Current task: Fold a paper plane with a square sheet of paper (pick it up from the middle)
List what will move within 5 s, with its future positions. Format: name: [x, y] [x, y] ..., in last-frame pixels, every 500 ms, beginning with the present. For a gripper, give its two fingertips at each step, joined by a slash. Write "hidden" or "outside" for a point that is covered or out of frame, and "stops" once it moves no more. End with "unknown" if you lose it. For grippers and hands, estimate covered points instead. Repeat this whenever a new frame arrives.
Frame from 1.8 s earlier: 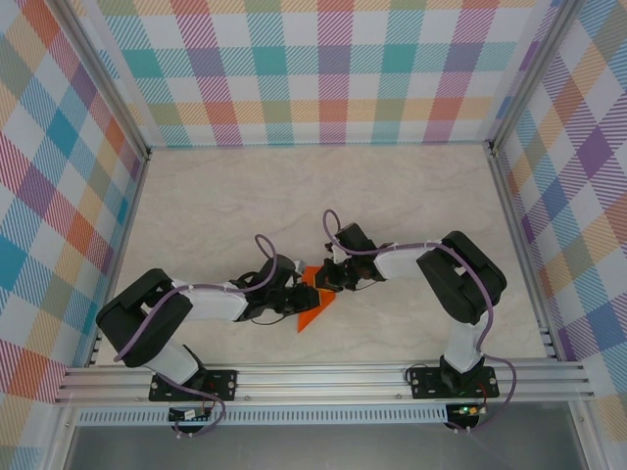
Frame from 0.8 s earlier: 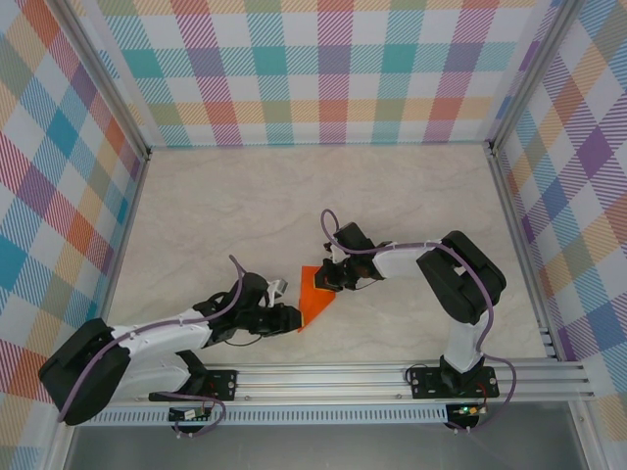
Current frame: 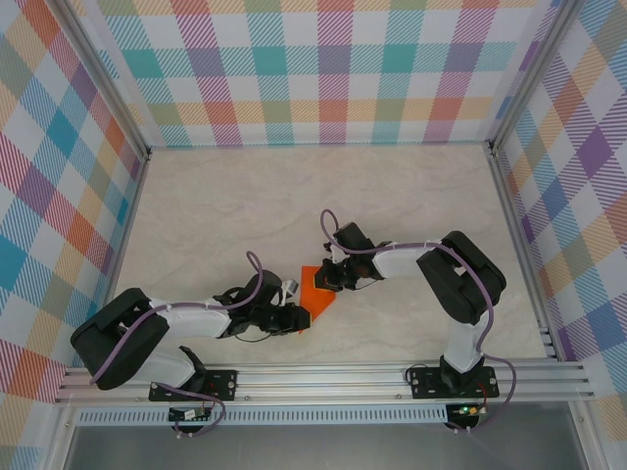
orange folded paper: [315, 293] [316, 293] [316, 292] [316, 292] [316, 292] [316, 292] [315, 292] [315, 292] [315, 292] [312, 291] [329, 273]
robot's left gripper: [305, 327]/[311, 325] [301, 332]/[308, 331] [288, 312]/[298, 310] [289, 309]/[300, 307] [294, 307]/[301, 306] [294, 307]/[301, 306] [294, 307]/[300, 306] [294, 307]/[300, 306] [297, 304]/[303, 303] [296, 302]/[302, 301] [284, 299]/[292, 298]
robot's right gripper: [316, 287]/[316, 287] [317, 286]/[318, 287] [334, 286]/[346, 289] [332, 292]/[341, 295] [332, 293]/[338, 295] [326, 293]/[332, 296] [319, 291]/[327, 295] [313, 291]/[323, 296] [315, 289]/[323, 293] [311, 287]/[317, 289] [323, 276]/[323, 276]

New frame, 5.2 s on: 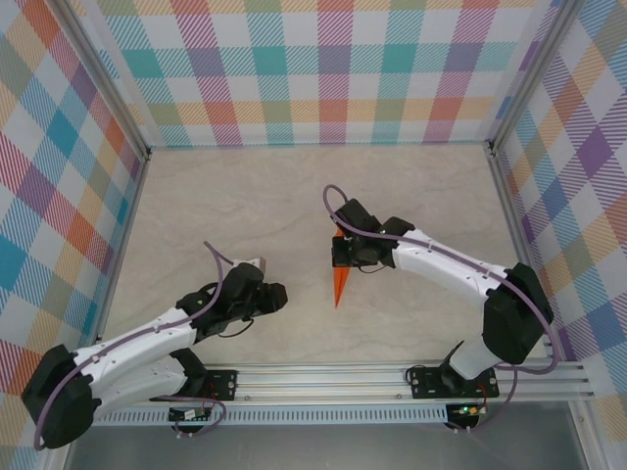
orange folded paper: [341, 262] [355, 276] [339, 279] [326, 282] [327, 284] [332, 286] [335, 288] stops
robot's left gripper: [273, 296]/[284, 294] [253, 297]/[266, 294] [253, 301]/[267, 298] [281, 301]/[294, 297] [295, 293]/[308, 289] [298, 292]/[310, 287] [298, 292]/[310, 288] [299, 293]/[312, 289] [305, 293]/[318, 288] [314, 291]/[326, 287] [316, 293]/[328, 288]
robot's right gripper: [340, 256]/[340, 256] [350, 267]/[352, 267] [309, 278]/[329, 270] [338, 274]/[352, 275] [330, 273]/[335, 274] [343, 281]/[345, 282] [350, 275]/[356, 277] [342, 298]/[342, 298] stops

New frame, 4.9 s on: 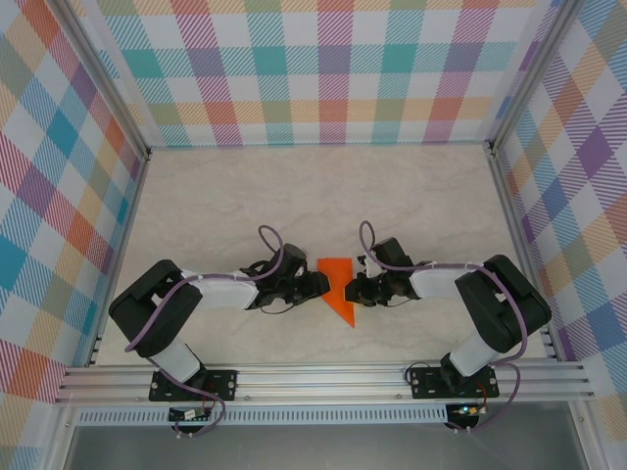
robot's left gripper: [316, 293]/[328, 288] [321, 291]/[331, 287] [324, 288]/[332, 284] [329, 286]/[331, 285] [328, 288]/[334, 285] [327, 284]/[333, 282] stops
robot's right gripper: [344, 298]/[346, 299] [343, 298]/[346, 299] [344, 298]/[346, 299] [347, 289]/[351, 290] [347, 289]/[350, 289] [343, 287]/[345, 288] [347, 283]/[355, 284] [343, 298]/[354, 295] [329, 311]/[340, 302] stops

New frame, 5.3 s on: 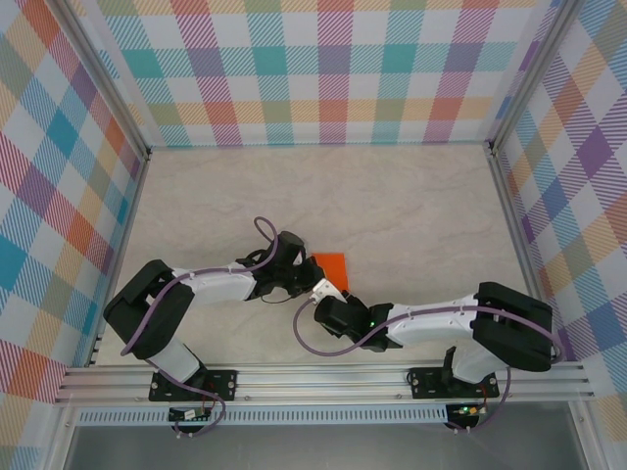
robot's left gripper: [325, 280]/[325, 280] [324, 281]/[324, 281] [322, 282]/[324, 281] [296, 272]/[313, 263] [292, 277]/[313, 267] [312, 273]/[325, 267] [320, 273]/[321, 272] [321, 273]/[321, 273] [321, 273]/[321, 273] [302, 269]/[316, 263] [300, 271]/[312, 266]
robot's right gripper: [325, 311]/[336, 299] [331, 304]/[334, 301] [332, 302]/[332, 302] [332, 300]/[332, 300] [331, 303]/[331, 303] [333, 305]/[335, 304] [332, 306]/[336, 303] [327, 310]/[336, 302] [336, 303]/[337, 302] [337, 300]/[337, 300] [334, 298]/[334, 298]

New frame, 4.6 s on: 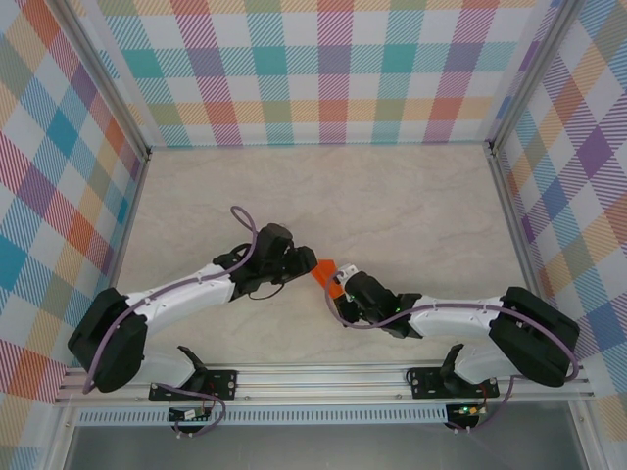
robot's left gripper: [299, 267]/[313, 260] [302, 273]/[314, 267] [310, 278]/[320, 274] [315, 279]/[324, 274] [315, 278]/[325, 274] [312, 277]/[322, 273] [311, 277]/[321, 273] [313, 282]/[323, 277] [324, 276]/[335, 272] stops

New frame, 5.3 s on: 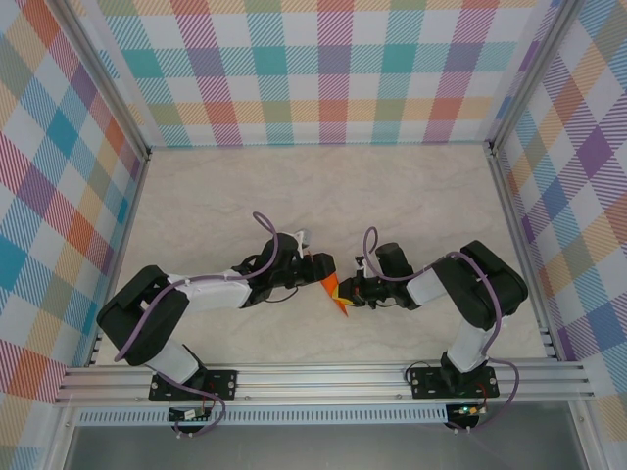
robot's left gripper: [323, 269]/[336, 265] [327, 279]/[340, 276] [330, 277]/[343, 274] [332, 275]/[345, 272] [331, 271]/[345, 269] [328, 270]/[343, 269] [328, 278]/[343, 276] [335, 275]/[348, 273] stops
robot's right gripper: [333, 296]/[333, 296] [333, 296]/[333, 296] [332, 296]/[333, 297] [333, 294]/[336, 297] [337, 296]/[337, 296] [335, 293]/[335, 293] [335, 294]/[335, 294] [339, 294]/[343, 297] [343, 296]/[348, 299] stops

